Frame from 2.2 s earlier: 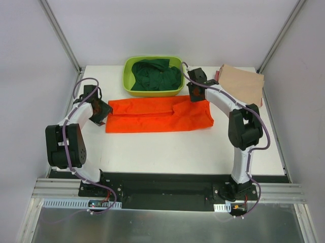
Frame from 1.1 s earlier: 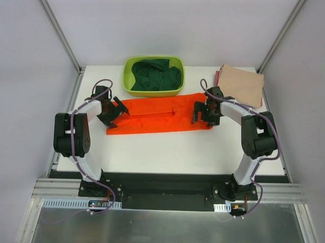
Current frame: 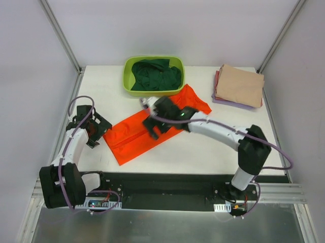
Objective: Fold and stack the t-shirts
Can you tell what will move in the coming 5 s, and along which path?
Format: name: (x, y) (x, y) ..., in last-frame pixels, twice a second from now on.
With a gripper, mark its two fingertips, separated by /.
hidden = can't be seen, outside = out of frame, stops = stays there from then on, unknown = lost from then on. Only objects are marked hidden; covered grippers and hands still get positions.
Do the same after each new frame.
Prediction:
orange t-shirt: (157, 125) (157, 124) (157, 124) (157, 125) (159, 129) (163, 130) (167, 128) (170, 126) (172, 125) (174, 125) (175, 125)
robot's left gripper: (98, 142)/(110, 129) (103, 140)/(108, 134) (107, 135)/(108, 135) (107, 137)/(107, 136) (112, 151)/(112, 150) (109, 148)/(110, 147) (124, 126)/(124, 126) (140, 111)/(141, 111) (150, 109)/(151, 109) (155, 111)/(157, 110) (147, 109)/(162, 102)
robot's right gripper: (151, 135)/(163, 123) (121, 167)/(125, 154) (119, 168)/(121, 155) (120, 158)/(120, 157) (136, 169)/(136, 169) (131, 175)/(131, 175) (148, 153)/(148, 153) (165, 135)/(165, 135) (174, 132)/(174, 132) (178, 135)/(179, 135) (177, 131)/(192, 128)

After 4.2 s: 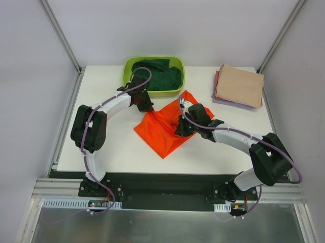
orange t-shirt: (173, 125) (175, 125) (175, 125) (177, 124) (179, 124) (179, 124) (180, 123) (176, 129) (162, 141) (164, 140) (166, 139)
robot's left gripper: (153, 110)/(153, 110) (151, 109)/(163, 104) (139, 113)/(154, 106) (127, 128)/(142, 120) (133, 133)/(146, 126) (142, 133)/(148, 130) (145, 131)/(146, 131) (143, 133)/(143, 133) (128, 129)/(129, 129) (143, 119)/(143, 119) (164, 112)/(165, 112)
robot's right gripper: (176, 132)/(176, 132) (178, 135)/(189, 133) (166, 138)/(178, 133) (166, 133)/(178, 128) (169, 134)/(181, 126) (165, 166)/(171, 150) (170, 166)/(174, 155) (170, 160)/(170, 160) (155, 168)/(155, 168) (166, 162)/(166, 162) (183, 152)/(183, 152)

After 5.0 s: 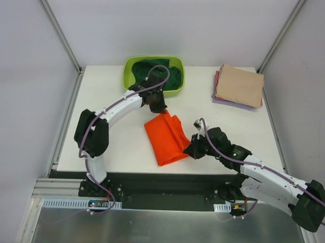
orange t-shirt: (167, 139) (172, 138) (174, 138) (175, 137) (175, 138) (173, 139) (172, 139) stops
robot's left gripper: (165, 112)/(166, 112) (178, 113)/(179, 113) (176, 113)/(192, 111) (166, 121)/(181, 119) (155, 138)/(170, 132) (160, 131)/(176, 127) (162, 128)/(177, 124) (159, 128)/(173, 124) (154, 114)/(169, 110) (132, 135)/(147, 129) (126, 136)/(142, 131)
robot's right gripper: (184, 151)/(184, 151) (194, 151)/(194, 151) (195, 151)/(210, 151) (178, 146)/(191, 145) (182, 134)/(196, 134) (192, 122)/(208, 123) (173, 146)/(183, 149) (177, 150)/(187, 154) (186, 136)/(199, 135) (184, 137)/(199, 139) (181, 141)/(196, 141)

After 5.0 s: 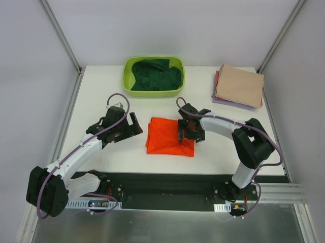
orange t-shirt: (171, 137) (169, 136) (183, 119) (198, 101) (213, 84) (222, 74) (226, 77) (230, 78) (233, 80) (236, 83) (238, 85)
robot's left gripper: (126, 136)/(142, 131) (122, 138)/(139, 132) (112, 138)/(129, 131) (107, 140)/(123, 131) (106, 136)/(123, 127) (106, 135)/(123, 126) (107, 134)/(124, 125) (107, 133)/(124, 124) stops
robot's right gripper: (181, 141)/(195, 141) (182, 139)/(183, 139) (196, 115)/(196, 114) (213, 93)/(214, 93) (221, 80)/(221, 80) (230, 72)/(231, 72) (238, 75)/(238, 75) (245, 77)/(245, 77) (249, 83)/(249, 83) (252, 86)/(253, 86) (253, 80)/(270, 84)

